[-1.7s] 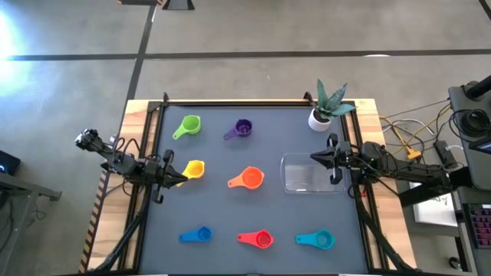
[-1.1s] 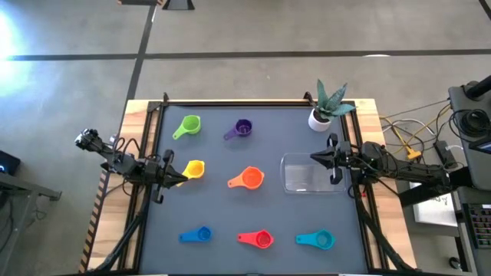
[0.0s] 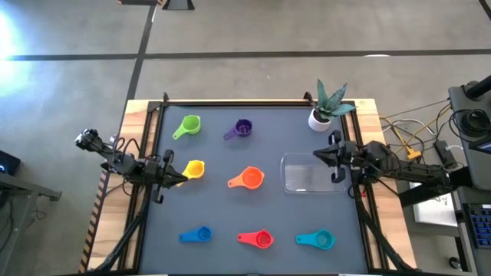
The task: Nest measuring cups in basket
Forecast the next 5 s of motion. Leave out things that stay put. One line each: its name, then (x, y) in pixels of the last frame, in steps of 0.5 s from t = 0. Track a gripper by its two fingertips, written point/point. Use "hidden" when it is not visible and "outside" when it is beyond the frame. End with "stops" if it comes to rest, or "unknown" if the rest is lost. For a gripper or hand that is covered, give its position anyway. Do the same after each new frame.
robot's left gripper: (188, 180)/(188, 180) (188, 180)/(188, 180) (188, 180)/(188, 180) (188, 180)/(188, 180) (188, 180)/(188, 180) (188, 180)/(188, 180) (188, 175)/(188, 175) (174, 143)/(175, 144) (176, 134)/(182, 142) (201, 128)/(207, 136) (221, 129)/(226, 139)
robot's right gripper: (310, 155)/(310, 154) (316, 148)/(316, 148) (304, 153)/(304, 153) (286, 164)/(286, 164) (285, 168)/(285, 168) stops

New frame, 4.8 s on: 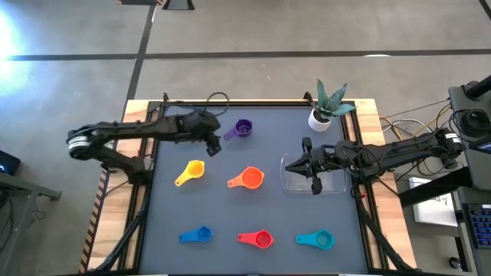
robot's left gripper: (215, 128)/(220, 137) (223, 129)/(228, 140) (202, 122)/(208, 131) (198, 126)/(204, 135) (198, 122)/(205, 130) (206, 123)/(213, 131) (194, 121)/(202, 129) (196, 122)/(204, 130) (205, 123)/(211, 132) (215, 130)/(220, 139) (217, 132)/(222, 141)

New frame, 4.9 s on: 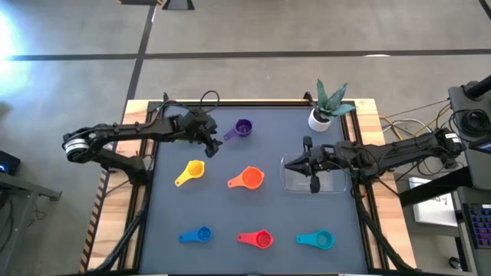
green measuring cup: (188, 126) (188, 126) (188, 126) (188, 126) (188, 126) (188, 126) (188, 126) (188, 126) (188, 127) (190, 129) (195, 136)
robot's left gripper: (217, 133)/(222, 142) (218, 130)/(223, 139) (228, 132)/(234, 141) (227, 126)/(234, 136) (228, 130)/(234, 139) (230, 135)/(234, 141) (221, 133)/(227, 143) (196, 127)/(204, 137) (186, 125)/(195, 133) (190, 127)/(196, 133) (203, 135)/(203, 135)

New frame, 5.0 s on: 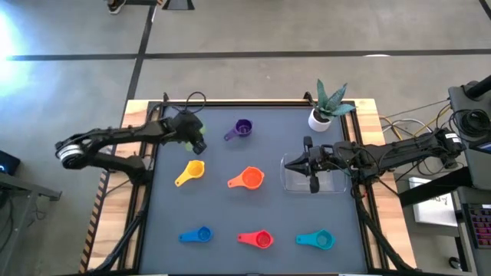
green measuring cup: (195, 136) (215, 151) (235, 166) (243, 174) (248, 179) stops
robot's left gripper: (203, 135)/(203, 135) (222, 160)/(222, 160) (240, 174)/(240, 174) (247, 186)/(247, 186) (251, 182)/(250, 185) (248, 174)/(245, 184) (228, 128)/(232, 137) (232, 125)/(237, 136) (230, 126)/(235, 137) (231, 131)/(233, 136) (231, 130)/(233, 135)

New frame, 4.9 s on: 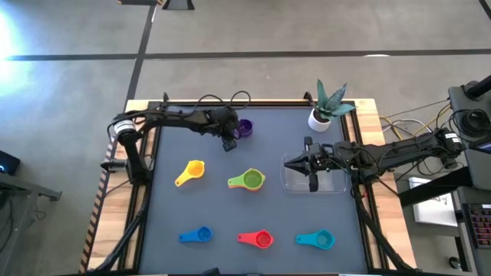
purple measuring cup: (241, 130) (242, 142) (244, 163) (243, 173) (243, 180) (243, 187) (244, 185) (245, 181) (246, 177) stops
robot's left gripper: (231, 130)/(233, 135) (233, 142)/(234, 148) (234, 162)/(234, 168) (233, 172)/(233, 179) (233, 178)/(233, 184) (234, 185)/(234, 191) (234, 182)/(234, 188) (236, 175)/(237, 182) (235, 175)/(236, 181) (233, 170)/(235, 184) (204, 167)/(207, 178)

